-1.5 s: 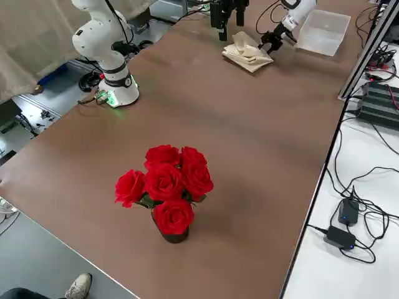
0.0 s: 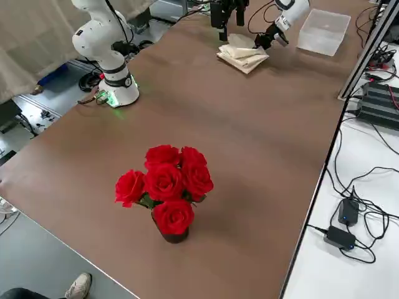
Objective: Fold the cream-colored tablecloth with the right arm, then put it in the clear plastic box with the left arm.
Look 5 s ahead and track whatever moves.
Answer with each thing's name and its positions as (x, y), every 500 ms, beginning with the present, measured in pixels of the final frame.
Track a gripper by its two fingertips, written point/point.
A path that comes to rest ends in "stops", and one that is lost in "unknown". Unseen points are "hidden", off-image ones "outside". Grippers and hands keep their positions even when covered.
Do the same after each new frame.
cream-colored tablecloth: (243, 54) (253, 42) (265, 31) (282, 22) (298, 14) (314, 8) (324, 11) (322, 14) (321, 17) (319, 19) (319, 21)
robot's left gripper: (252, 50)/(254, 51) (261, 35)/(262, 36) (274, 17)/(275, 18) (290, 4)/(291, 6) outside outside outside (340, 5)/(343, 5) (334, 5)/(336, 5) (328, 5)/(330, 6) (330, 3)/(332, 4)

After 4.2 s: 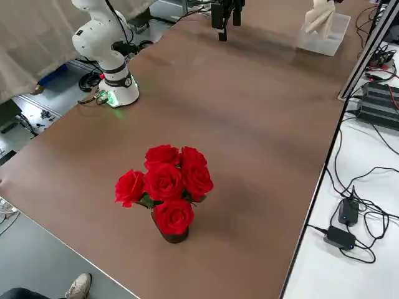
cream-colored tablecloth: (320, 18) (319, 20) (318, 21) (317, 23) (317, 26) (317, 29) (321, 30) (325, 31) stops
robot's left gripper: (328, 5)/(331, 6) (329, 4)/(332, 4) (328, 5)/(331, 6) (324, 9)/(327, 10) (325, 15)/(328, 16) (326, 21)/(330, 22) (326, 18)/(342, 18) outside outside outside outside

